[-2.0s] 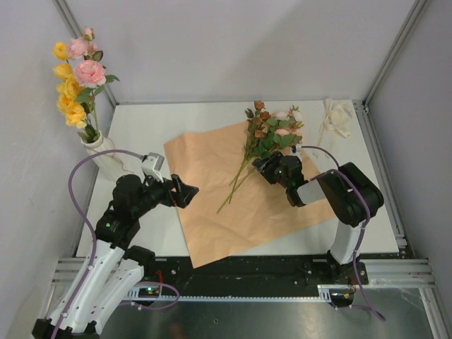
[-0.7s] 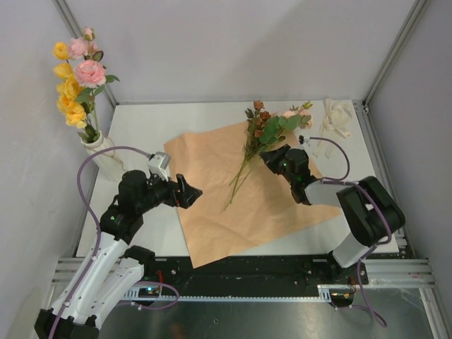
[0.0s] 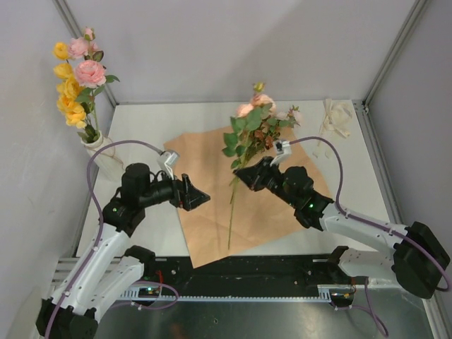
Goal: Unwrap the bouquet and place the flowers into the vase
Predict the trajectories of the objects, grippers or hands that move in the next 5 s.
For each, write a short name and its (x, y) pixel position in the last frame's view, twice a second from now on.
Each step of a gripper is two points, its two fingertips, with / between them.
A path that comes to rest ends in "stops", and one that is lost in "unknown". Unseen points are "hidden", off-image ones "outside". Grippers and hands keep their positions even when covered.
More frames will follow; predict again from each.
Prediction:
peach rose stem: (244, 143) (223, 148) (223, 148) (223, 150) (225, 148) (223, 146) (182, 122) (78, 80) (36, 87) (43, 72) (54, 73)
robot's left gripper: (195, 190)/(209, 197) (210, 192)/(216, 196) (219, 186)/(223, 189) (219, 187)/(226, 192) (221, 194)/(227, 199) (225, 196)/(225, 197) (211, 175)/(211, 175) (112, 115)/(112, 115) (48, 101)/(48, 101) (61, 94)/(61, 94) (81, 117)/(81, 117)
robot's right gripper: (236, 170)/(236, 170) (217, 182)/(217, 182) (216, 183)/(216, 183) (217, 186)/(217, 186) (218, 184)/(218, 184) (218, 184)/(218, 184) (221, 186)/(233, 177) (245, 182)/(259, 174) (261, 178)/(277, 173) (270, 178)/(286, 173) (276, 178)/(292, 174)

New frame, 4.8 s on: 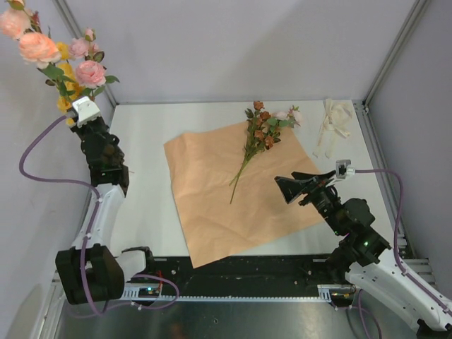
peach rose stem: (48, 62) (66, 93) (77, 112) stops
robot's left gripper: (75, 109)/(75, 109) (83, 127)/(92, 122) (71, 136)/(98, 120) (114, 138)/(142, 130) (173, 171)/(194, 174) (171, 181)/(191, 185) (173, 187)/(193, 190) stops
robot's right gripper: (276, 177)/(292, 173) (275, 179)/(291, 175) (273, 180)/(288, 177) (270, 176)/(283, 180) (256, 173)/(263, 176) (244, 157)/(248, 160) (243, 153)/(247, 156) (245, 156)/(249, 159) stops

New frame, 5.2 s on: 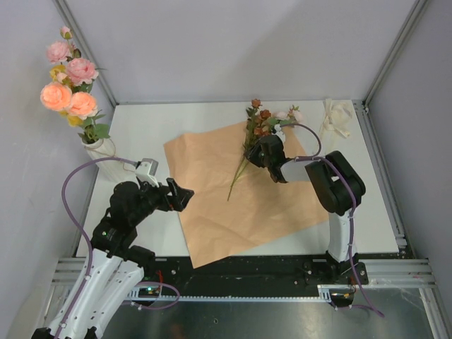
brown rose stem: (253, 136) (245, 133) (236, 129) (219, 136) (199, 145) (177, 142) (107, 104) (52, 70) (35, 87) (41, 93) (49, 102)
robot's left gripper: (172, 188)/(193, 191) (174, 189)/(194, 192) (176, 184)/(196, 187) (187, 172)/(202, 176) (195, 173)/(202, 175) (197, 172)/(197, 172) (129, 132)/(129, 132) (67, 93)/(67, 93) (32, 104)/(32, 104) (39, 103)/(39, 103) (64, 118)/(64, 118)
robot's right gripper: (246, 154)/(248, 155) (248, 152)/(248, 152) (240, 148)/(240, 148) (214, 173)/(214, 173) (201, 184)/(201, 184) (199, 188)/(203, 185) (211, 189)/(221, 183) (228, 185)/(238, 180) (241, 180)/(252, 177) stops

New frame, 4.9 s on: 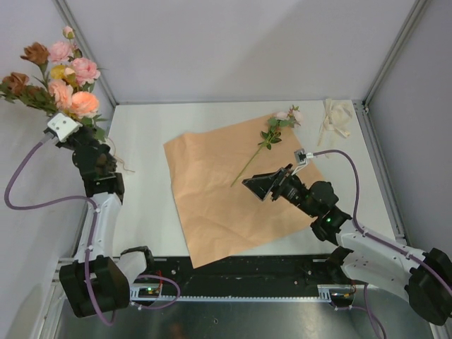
brown rose stem: (47, 99) (63, 121) (66, 128) stops
pale pink rose stem: (273, 136) (273, 136) (273, 136) (273, 136) (273, 136) (273, 136) (273, 136) (272, 135) (273, 132) (277, 126) (279, 123)
robot's left gripper: (60, 115)/(60, 115) (75, 132)/(84, 124) (64, 141)/(88, 121) (69, 144)/(96, 128) (118, 157)/(140, 150) (169, 181)/(186, 177) (169, 187)/(188, 185) stops
robot's right gripper: (244, 180)/(253, 176) (243, 179)/(252, 176) (248, 180)/(259, 180) (254, 180)/(267, 184) (271, 162)/(284, 171) (264, 148)/(274, 156) (259, 142)/(266, 149) (257, 137)/(264, 145) (258, 138)/(263, 145) (259, 141)/(259, 142) (267, 135)/(267, 135)

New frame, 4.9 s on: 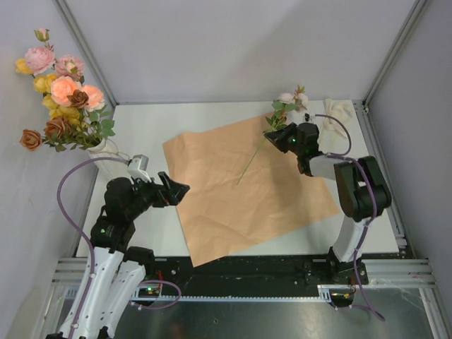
pale pink rose stem: (280, 121) (271, 135) (235, 150) (225, 161) (209, 148) (194, 135) (163, 117) (114, 94) (85, 77) (61, 64) (71, 70)
robot's left gripper: (169, 187)/(188, 186) (178, 190)/(196, 190) (204, 173)/(217, 178) (222, 173)/(229, 177) (227, 179)/(230, 180) (225, 178)/(225, 178) (174, 138)/(174, 138) (101, 112)/(101, 112) (59, 99)/(59, 99) (74, 84)/(74, 84) (77, 87)/(77, 87)
robot's right gripper: (266, 135)/(266, 135) (262, 158)/(262, 158) (235, 185)/(235, 185) (228, 197)/(228, 197) (225, 199)/(225, 199) (227, 200)/(230, 196) (252, 193)/(266, 185) (268, 192)/(284, 186) stops

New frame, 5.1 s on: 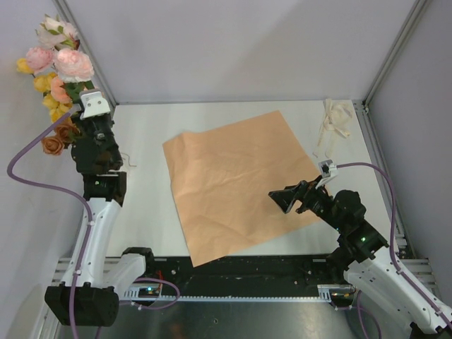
pale pink rose stem: (73, 72) (82, 89) (89, 95) (96, 98) (102, 101) (101, 102) (99, 108) (97, 113) (96, 114) stops
robot's left gripper: (82, 91)/(82, 91) (90, 107)/(90, 107) (70, 123)/(100, 113) (58, 122)/(95, 113) (74, 87)/(113, 88) (82, 89)/(113, 87) (77, 119)/(101, 112) (73, 127)/(101, 118) (47, 124)/(84, 110) (123, 129)/(149, 132) (185, 177)/(203, 187)
robot's right gripper: (270, 192)/(285, 188) (271, 192)/(286, 188) (272, 193)/(286, 188) (271, 193)/(285, 189) (270, 193)/(283, 189) (270, 193)/(283, 189) (270, 193)/(284, 189) (271, 193)/(284, 189) (272, 194)/(285, 190) (282, 188)/(300, 187) (287, 192)/(306, 195)

